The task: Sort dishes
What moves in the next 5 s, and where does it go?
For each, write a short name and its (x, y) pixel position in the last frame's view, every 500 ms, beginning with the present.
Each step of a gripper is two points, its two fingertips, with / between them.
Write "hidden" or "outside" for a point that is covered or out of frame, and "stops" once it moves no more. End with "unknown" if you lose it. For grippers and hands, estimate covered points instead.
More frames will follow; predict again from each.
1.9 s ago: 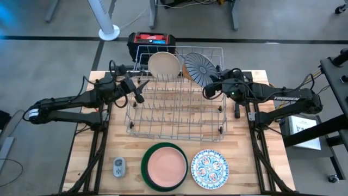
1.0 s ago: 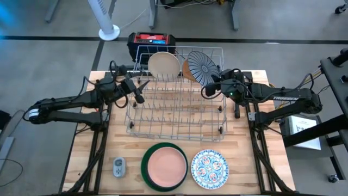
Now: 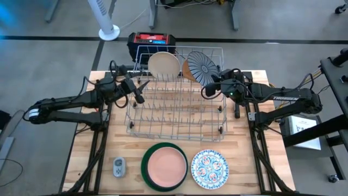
blue striped plate: (203, 70) (188, 94) (186, 96) (184, 98) (181, 97) (176, 94) (169, 92) (150, 87) (147, 86) (143, 85) (142, 87)
robot's left gripper: (146, 72)/(150, 80) (154, 89)/(155, 97) (163, 87)/(164, 99) (170, 96)/(170, 107) (174, 99)/(175, 103) (171, 100)/(171, 101) (160, 94)/(161, 95) (143, 94)/(144, 95) (139, 89)/(140, 90) (135, 90)/(136, 91) (135, 92)/(136, 92)
robot's right gripper: (213, 75)/(214, 75) (198, 89)/(198, 88) (197, 87)/(197, 86) (194, 90)/(194, 89) (193, 93)/(193, 92) (189, 93)/(189, 90) (194, 88)/(197, 81) (202, 88)/(205, 81) (202, 92)/(205, 85) stops

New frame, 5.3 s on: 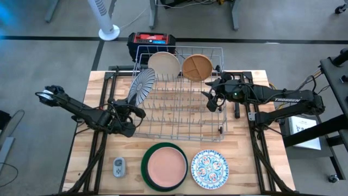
blue striped plate: (142, 88) (143, 89) (144, 90) (145, 91) (146, 91) (146, 91) (148, 94) (150, 97) (152, 98) stops
robot's left gripper: (135, 93)/(136, 93) (136, 94)/(137, 95) (137, 95)/(138, 95) (138, 96)/(139, 96) (139, 96)/(140, 97) (140, 97)/(141, 98) (140, 98)/(141, 98) (142, 100)/(143, 100) (146, 102)/(147, 103) (146, 104)/(148, 104) (147, 105)/(148, 106)
robot's right gripper: (201, 91)/(205, 84) (201, 92)/(205, 84) (201, 92)/(205, 85) (201, 92)/(205, 85) (201, 92)/(205, 85) (201, 92)/(205, 85) (201, 92)/(205, 85) (200, 93)/(204, 86) (199, 94)/(202, 86) (198, 95)/(202, 87) (200, 99)/(204, 92)

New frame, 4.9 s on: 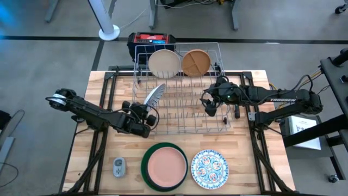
robot's left gripper: (147, 104)/(148, 105) (146, 106)/(150, 108) (146, 107)/(150, 109) (147, 108)/(151, 111) (146, 108)/(151, 111) (145, 109)/(152, 113) (144, 110)/(151, 115) (143, 114)/(150, 120) (142, 117)/(149, 122) (140, 115)/(147, 121) (139, 109)/(145, 117)
robot's right gripper: (200, 99)/(203, 91) (200, 101)/(204, 94) (200, 103)/(203, 95) (200, 105)/(203, 98) (200, 106)/(203, 98) (200, 106)/(203, 98) (200, 106)/(203, 98) (201, 106)/(203, 98) (201, 106)/(203, 97) (200, 106)/(202, 97) (192, 104)/(193, 96)

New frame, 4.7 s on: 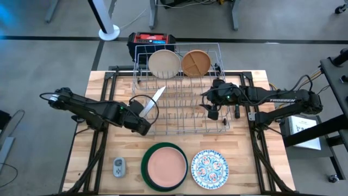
robot's left gripper: (138, 115)/(145, 121) (137, 100)/(144, 107) (131, 90)/(139, 97) (125, 91)/(133, 97) (121, 86)/(129, 92) (118, 83)/(127, 89) stops
robot's right gripper: (199, 105)/(201, 96) (186, 101)/(186, 92) (172, 93)/(171, 85) (169, 89)/(168, 81) (166, 89)/(165, 82) (164, 86)/(164, 84) (163, 84)/(163, 84) stops

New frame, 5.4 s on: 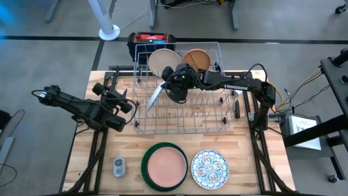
blue striped plate: (156, 97) (155, 97) (155, 99) (155, 102) (155, 105) stops
robot's right gripper: (162, 86)/(162, 86) (160, 88)/(160, 88) (160, 90)/(160, 90) (160, 94)/(160, 94) (159, 97)/(159, 97) (158, 99)/(158, 99) (159, 99)/(159, 99) (159, 100)/(159, 100) (160, 101)/(160, 101) (160, 101)/(158, 100) (158, 99)/(155, 96)

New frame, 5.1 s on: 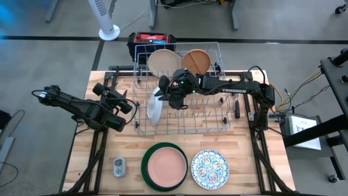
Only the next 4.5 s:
robot's left gripper: (118, 83)/(127, 90) (118, 83)/(127, 90) (120, 85)/(128, 92) (125, 91)/(133, 98) (140, 109)/(145, 118) (153, 129)/(157, 139) (160, 142)/(163, 152) (165, 150)/(168, 160) (164, 151)/(167, 162) (162, 155)/(165, 165)
robot's right gripper: (158, 99)/(155, 96) (160, 95)/(156, 92) (173, 92)/(171, 85) (196, 109)/(194, 104) (208, 126)/(207, 122) (218, 139)/(216, 135) (223, 148)/(222, 143) (228, 154)/(226, 147) (229, 162)/(228, 154) (228, 167)/(227, 159)

